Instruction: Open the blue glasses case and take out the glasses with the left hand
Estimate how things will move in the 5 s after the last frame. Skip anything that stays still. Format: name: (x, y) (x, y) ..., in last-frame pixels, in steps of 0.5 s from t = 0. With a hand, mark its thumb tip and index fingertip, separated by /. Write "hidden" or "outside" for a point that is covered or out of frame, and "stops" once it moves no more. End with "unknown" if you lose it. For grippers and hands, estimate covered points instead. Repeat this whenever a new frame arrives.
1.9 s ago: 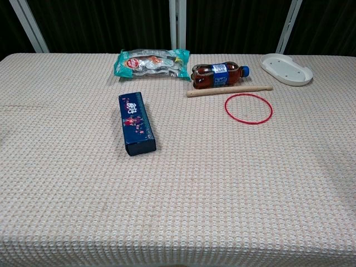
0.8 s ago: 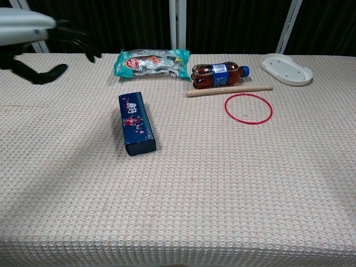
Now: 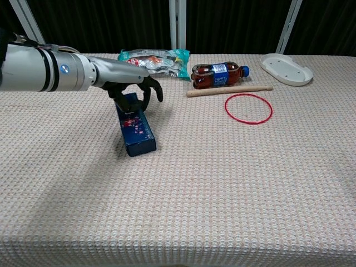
blue glasses case: (135, 125) (111, 128) (111, 128) (111, 128) (111, 126) (107, 120) (109, 116) (110, 115) (112, 118) (96, 125) (77, 131)
left robot hand: (141, 103)/(144, 109) (95, 100)/(97, 109) (105, 125)/(125, 102) (106, 129)/(121, 110) (107, 128)/(115, 115) (103, 115)/(111, 105) (101, 91)/(110, 86) (114, 99)/(123, 100) (123, 118)/(130, 121) (82, 124)/(88, 128) (44, 103)/(50, 109)

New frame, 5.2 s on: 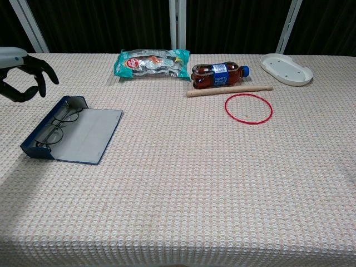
blue glasses case: (72, 132) (73, 136) (82, 162) (83, 167) (83, 167) (83, 167) (85, 161) (98, 142) (120, 119) (129, 116) (129, 116)
thin-framed glasses: (58, 126) (61, 129) (90, 143) (96, 146) (96, 146) (95, 147) (99, 142) (110, 125) (120, 122) (118, 142) (118, 141)
left robot hand: (36, 88)/(43, 96) (57, 105)/(61, 106) (102, 121)/(107, 125) (98, 131)/(108, 123) (89, 138)/(98, 128) (88, 139)/(94, 131) (93, 133)/(98, 126) (105, 115)/(109, 108) (122, 94)/(125, 88) (135, 93)/(139, 81) (132, 115)/(145, 85)

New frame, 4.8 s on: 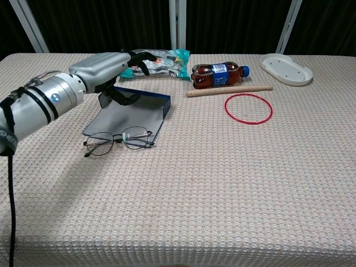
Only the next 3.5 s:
thin-framed glasses: (118, 141) (118, 141) (117, 140) (111, 136) (110, 136) (108, 133) (90, 157) (91, 169)
left robot hand: (139, 96)/(147, 74) (124, 138)/(142, 98) (116, 151)/(135, 109) (112, 135)/(123, 120) (109, 133)/(113, 129) (106, 130)/(109, 128) (86, 153)/(89, 149) (63, 143)/(76, 109)

